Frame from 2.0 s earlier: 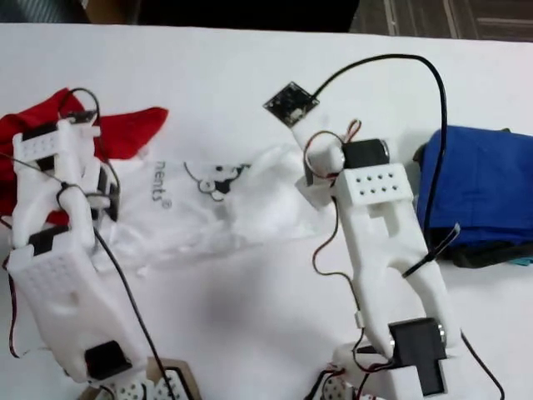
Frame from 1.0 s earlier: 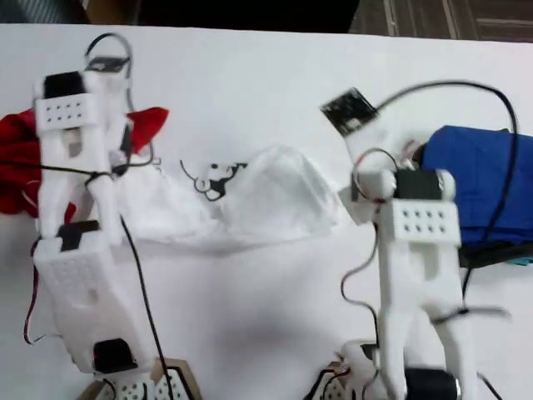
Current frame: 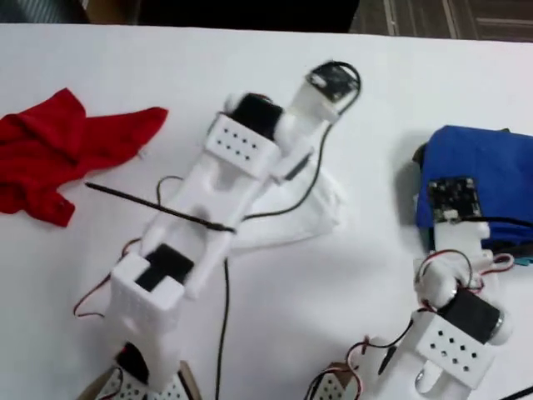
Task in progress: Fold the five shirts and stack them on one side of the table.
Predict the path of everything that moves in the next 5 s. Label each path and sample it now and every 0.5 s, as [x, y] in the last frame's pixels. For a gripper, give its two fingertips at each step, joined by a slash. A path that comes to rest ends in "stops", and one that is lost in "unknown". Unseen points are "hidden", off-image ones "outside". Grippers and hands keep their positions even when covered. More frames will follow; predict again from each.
white printed shirt: [275, 198] [281, 201] [281, 201] [281, 200] [281, 200] [281, 200] [281, 200] [281, 201] [282, 205] [283, 209] [284, 211]
left gripper: [281, 185]/[277, 181] [315, 220]/[310, 215] [317, 222]/[301, 206] [250, 195]/[231, 183] [183, 169]/[161, 159] [148, 163]/[126, 157] [142, 167]/[122, 162] stops
right gripper: [421, 283]/[441, 281] [427, 292]/[447, 289] [422, 290]/[442, 288] [372, 247]/[392, 241] [321, 205]/[341, 194] [278, 181]/[299, 168] [277, 186]/[296, 173] [292, 212]/[303, 203] [287, 203]/[302, 192] [284, 197]/[301, 186] [289, 213]/[300, 205]

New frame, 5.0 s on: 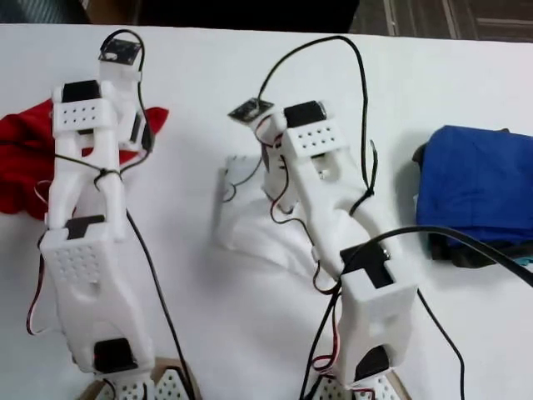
right gripper: [289, 213]/[300, 205] [303, 251]/[310, 245] [299, 234]/[316, 220] [294, 256]/[303, 248] [315, 252]/[326, 242] [323, 283]/[332, 276] [328, 225]/[345, 213] [340, 208]/[358, 196] [347, 205]/[362, 196] [344, 215]/[353, 210] [348, 193]/[355, 188]

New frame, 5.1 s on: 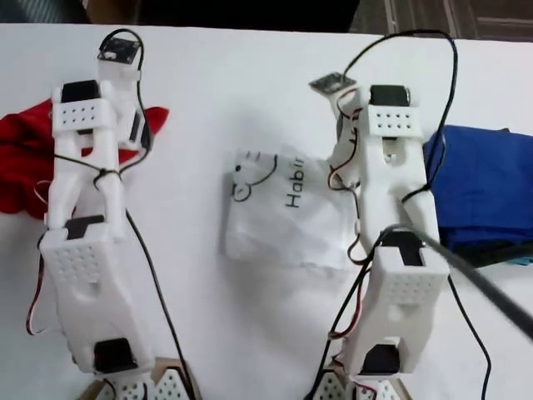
white printed shirt: [293, 210] [297, 193] [293, 192] stops
left gripper: [142, 167]/[122, 162] [142, 167]/[122, 162] [142, 167]/[122, 162] [142, 167]/[122, 162] [142, 167]/[122, 162] [182, 176]/[160, 168] [228, 189]/[213, 181] [231, 189]/[220, 182] [228, 184]/[214, 176] [226, 179]/[208, 170] [154, 166]/[139, 161]
right gripper: [349, 187]/[356, 182] [341, 152]/[347, 148] [334, 145]/[348, 136] [306, 150]/[325, 138] [267, 163]/[286, 151] [292, 156]/[311, 144] [323, 150]/[336, 143] [331, 151]/[340, 146] [338, 150]/[347, 145] [344, 150]/[353, 144] [311, 149]/[326, 136]

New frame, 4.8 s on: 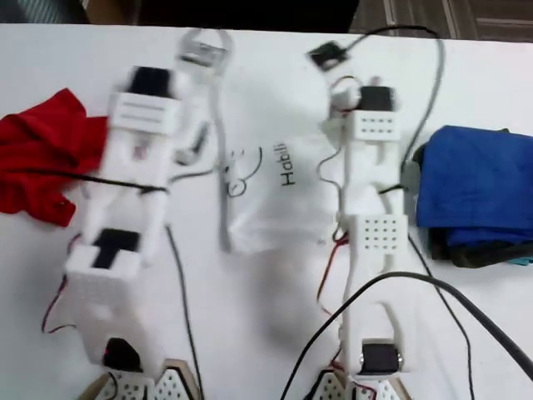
white printed shirt: [292, 194] [292, 194] [292, 194] [290, 205] [288, 218] [285, 235] [287, 232] [297, 215] stops
left gripper: [189, 165]/[172, 158] [101, 167]/[90, 166] [97, 181]/[87, 180] [93, 182]/[83, 182] [89, 184]/[79, 184] [84, 186]/[74, 186] [82, 185]/[73, 185] stops
right gripper: [334, 148]/[350, 139] [276, 150]/[291, 132] [266, 153]/[282, 133] [272, 175]/[282, 161] [279, 196]/[284, 187] [290, 215]/[295, 209] [301, 205]/[307, 201] [320, 194]/[326, 191] [323, 188]/[337, 179] [319, 203]/[336, 191] [318, 214]/[328, 207]

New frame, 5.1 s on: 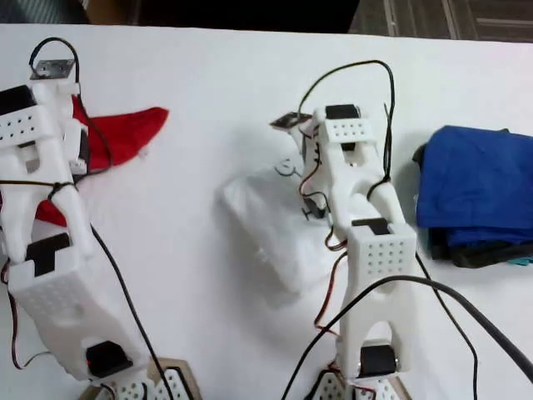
white printed shirt: [300, 216] [301, 212] [328, 192] [393, 173] [453, 172] [479, 168] [496, 165] [497, 173] [497, 174] [496, 174] [489, 173]
right gripper: [318, 216]/[326, 210] [320, 206]/[327, 202] [347, 177]/[354, 173] [413, 154]/[419, 151] [474, 156]/[481, 154] [511, 168]/[517, 167] [525, 169]/[531, 168] [525, 183]/[531, 182] outside [468, 162]/[485, 158] [446, 169]/[462, 168]

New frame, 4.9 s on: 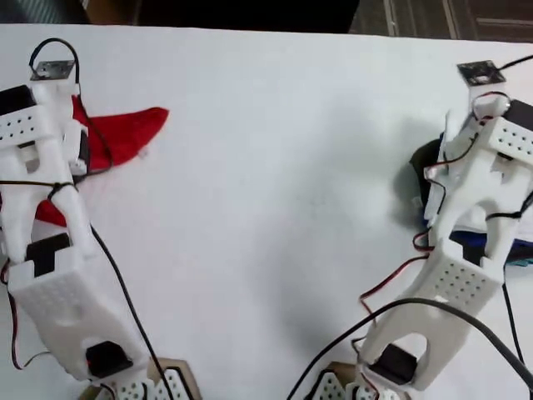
red shirt: [55, 156] [55, 156] [55, 156] [56, 156] [56, 156] [94, 161] [161, 186] [180, 198] stops
left gripper: [81, 181]/[72, 181] [39, 178]/[25, 180] outside outside [69, 152]/[63, 152] [161, 156]/[155, 154] [232, 175]/[226, 170] [122, 169]/[102, 163] outside outside outside
right gripper: [446, 175]/[461, 174] [446, 146]/[464, 143] [366, 249]/[385, 236] [369, 254]/[388, 241] [372, 259]/[391, 246] [397, 258]/[417, 249] [409, 261]/[430, 254] [368, 261]/[387, 249] [260, 270]/[272, 251] [148, 286]/[152, 263] [109, 295]/[112, 270]

